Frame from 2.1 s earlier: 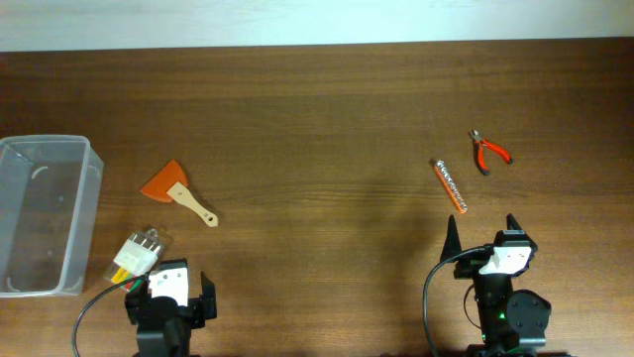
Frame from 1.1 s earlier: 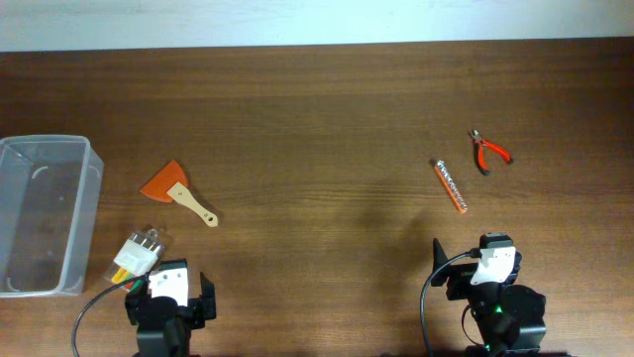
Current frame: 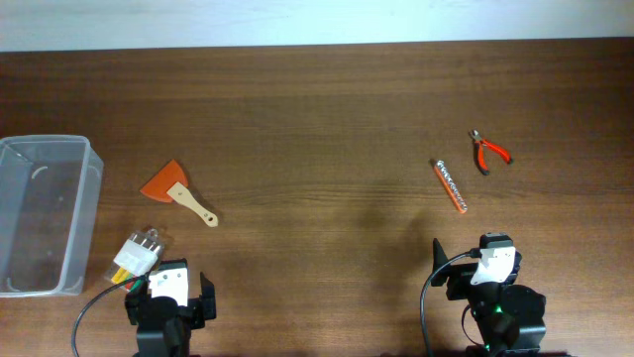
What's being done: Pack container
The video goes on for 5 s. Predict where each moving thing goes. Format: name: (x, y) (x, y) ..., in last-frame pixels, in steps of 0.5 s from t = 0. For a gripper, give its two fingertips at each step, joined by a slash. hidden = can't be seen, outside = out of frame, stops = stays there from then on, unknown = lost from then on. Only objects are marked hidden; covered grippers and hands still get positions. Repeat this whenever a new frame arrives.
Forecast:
robot's left gripper: (147, 281)/(199, 275) (147, 281)/(199, 275) (144, 273)/(196, 266) (138, 247)/(191, 231) (153, 198)/(205, 182) (53, 270)/(82, 215) (9, 320)/(19, 259) (6, 314)/(13, 258) (14, 313)/(21, 260) (18, 313)/(25, 267) (18, 300)/(22, 279)

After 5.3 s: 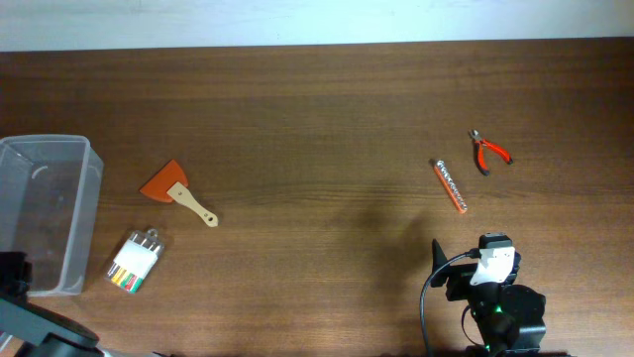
clear plastic container: (45, 215) (53, 204) (110, 163) (167, 121) (218, 116) (263, 142) (309, 168) (324, 183) (328, 193) stops
robot's left gripper: (18, 297)/(21, 282) (21, 288)/(21, 287) (8, 247)/(9, 246) (65, 159)/(67, 157) (184, 135)/(186, 135) (232, 145)/(234, 145) (233, 172)/(235, 172) (251, 187)/(252, 187) (249, 195)/(250, 195) (237, 200)/(256, 200) (230, 177)/(257, 179)

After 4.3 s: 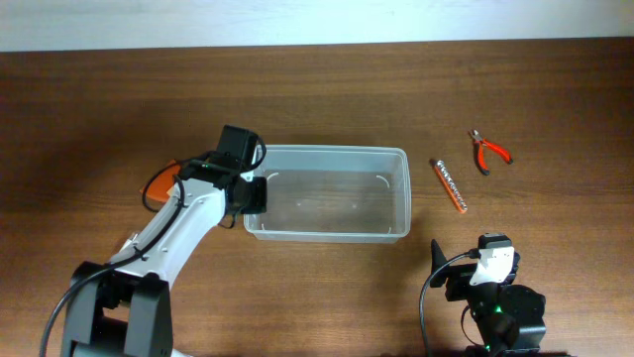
robot's left gripper: (242, 198)/(254, 198) (234, 190)/(258, 190) (199, 146)/(249, 147) (154, 193)/(194, 159) (169, 219)/(200, 183) (181, 220)/(206, 189) (186, 226)/(207, 198) (187, 225)/(207, 201) (187, 226)/(204, 203) (188, 224)/(198, 210) (192, 218)/(195, 215)

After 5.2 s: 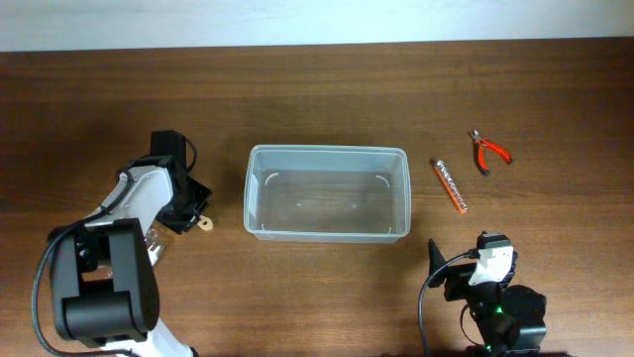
orange scraper with wooden handle: (180, 195) (180, 195) (174, 181) (217, 195) (217, 195) (217, 195) (217, 195) (217, 195) (217, 194) (217, 192) (217, 188)
robot's left gripper: (192, 219)/(195, 214) (192, 220)/(196, 215) (183, 195)/(188, 190) (215, 152)/(215, 152) (214, 152)/(214, 152) (214, 152)/(214, 152) (194, 171)/(215, 163) (204, 195)/(227, 179) (219, 212)/(239, 196) (224, 208)/(235, 199) (229, 202)/(234, 199)

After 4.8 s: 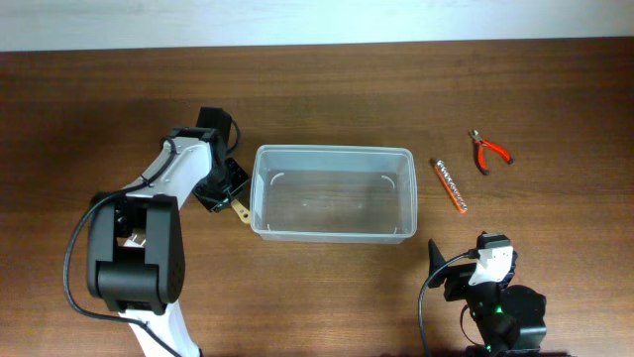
orange scraper with wooden handle: (217, 188) (217, 188) (217, 188) (215, 182) (215, 178) (213, 175) (211, 172) (209, 168) (209, 159) (214, 143) (258, 119)
robot's left gripper: (230, 202)/(233, 199) (229, 203)/(234, 198) (227, 202)/(233, 198) (225, 198)/(230, 194) (221, 196)/(227, 192) (221, 196)/(227, 192) (217, 188)/(223, 184) (215, 187)/(221, 183) (212, 184)/(219, 179) (208, 156)/(215, 153) (255, 133)/(263, 134)

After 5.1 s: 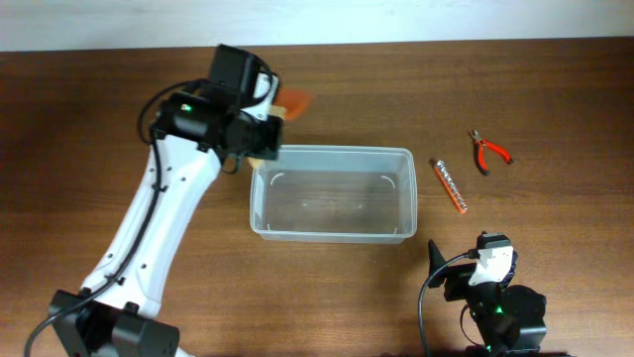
orange scraper with wooden handle: (275, 124) (318, 154) (322, 170) (314, 181) (308, 190) stops
robot's left gripper: (269, 140)/(277, 141) (302, 163)/(308, 168) (303, 185)/(308, 189) (302, 193)/(307, 198) (290, 192)/(313, 210) (275, 165)/(304, 183) (208, 163)/(238, 170) (159, 168)/(159, 168) (157, 169)/(157, 169) (101, 221)/(122, 198) (87, 206)/(129, 192)

